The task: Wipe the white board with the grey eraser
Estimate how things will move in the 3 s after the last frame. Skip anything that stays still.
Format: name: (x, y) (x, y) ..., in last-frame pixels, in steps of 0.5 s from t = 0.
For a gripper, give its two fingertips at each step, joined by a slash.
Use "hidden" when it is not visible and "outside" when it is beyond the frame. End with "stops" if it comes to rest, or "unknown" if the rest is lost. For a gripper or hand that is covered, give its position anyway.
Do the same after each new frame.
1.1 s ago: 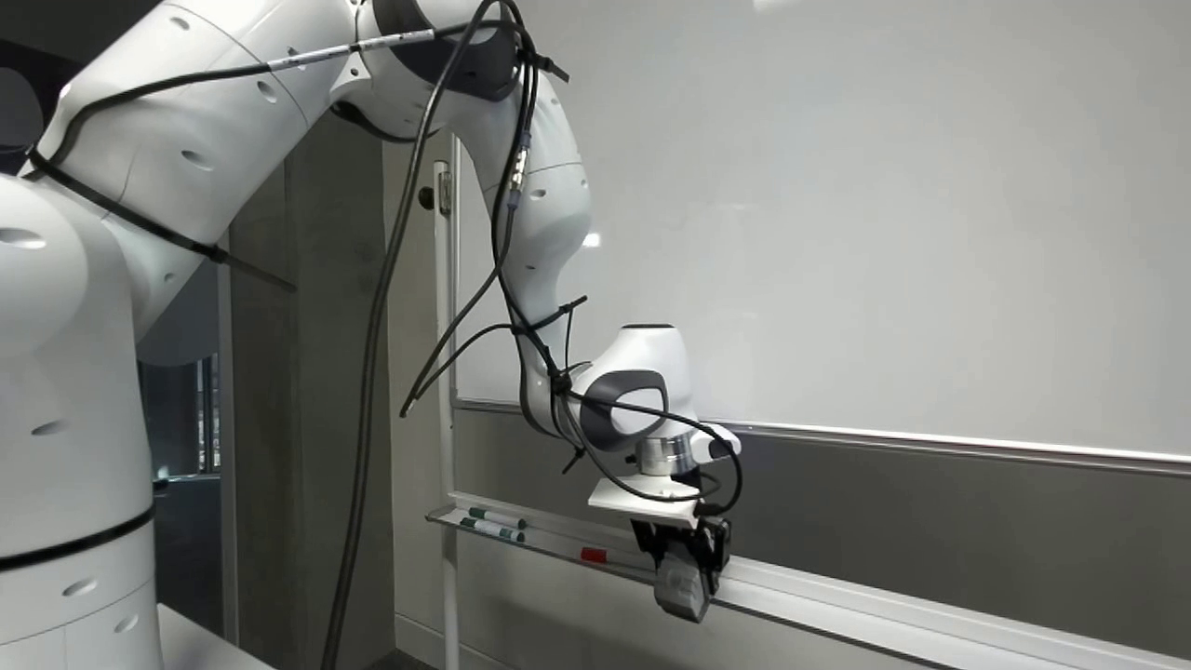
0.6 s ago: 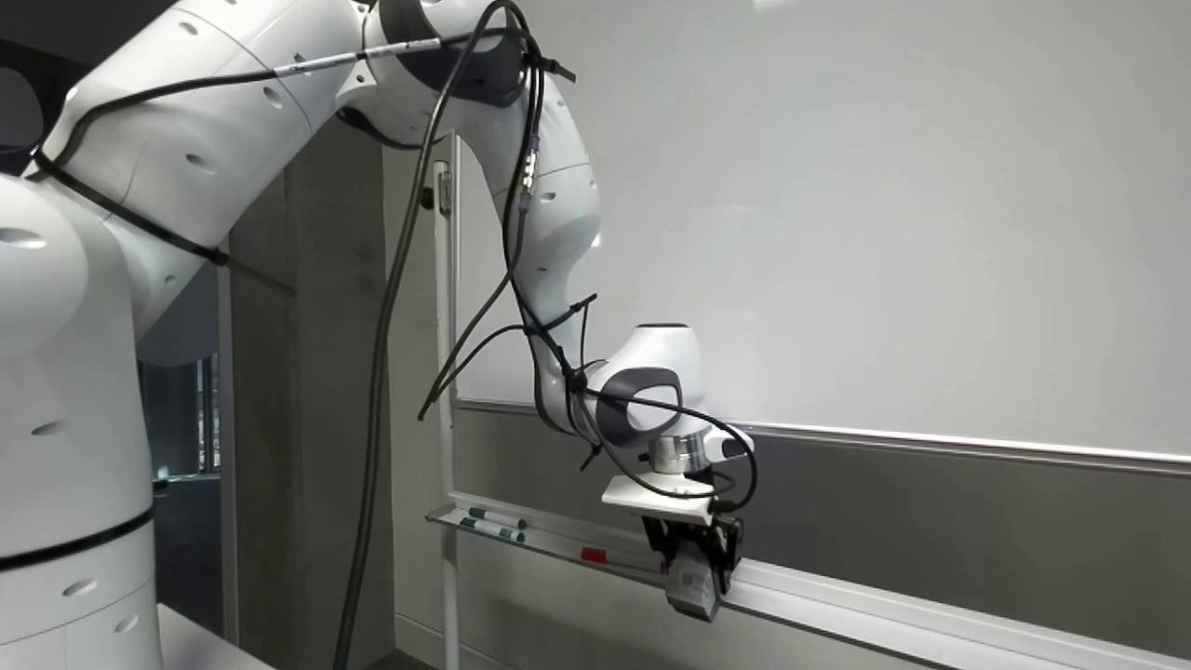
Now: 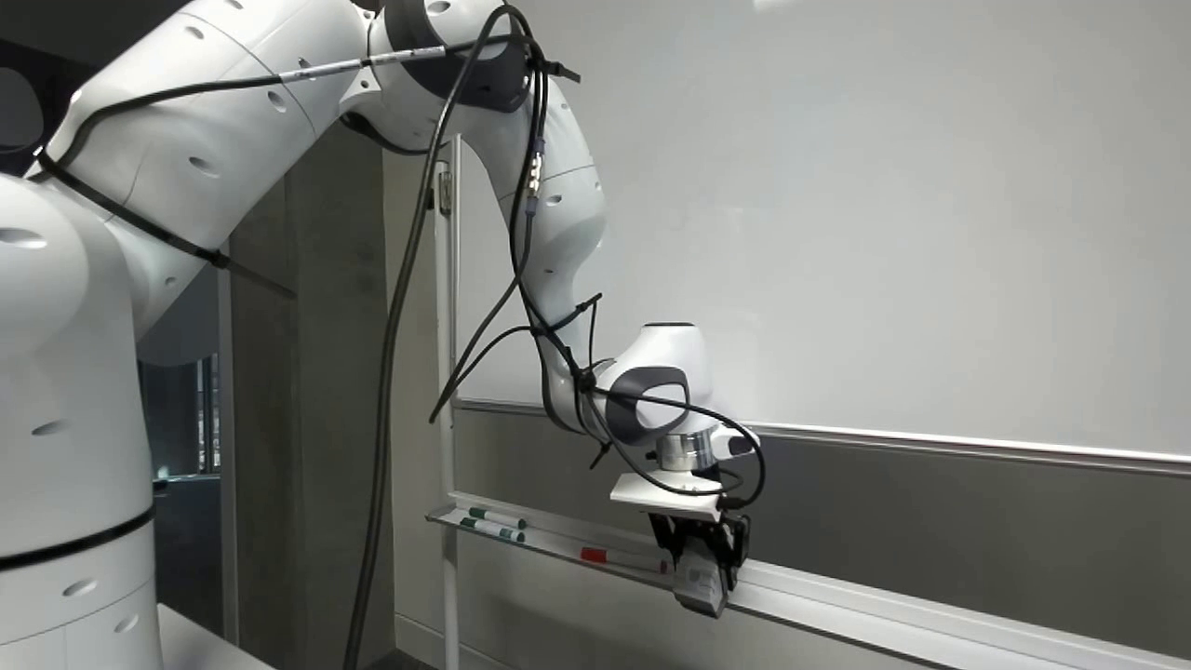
gripper: (726, 588)/(687, 578) (726, 586)/(686, 577) (738, 585)/(678, 572) (751, 576)/(689, 564) (746, 511)/(684, 501) (707, 440)/(645, 431) (666, 407)/(606, 398)

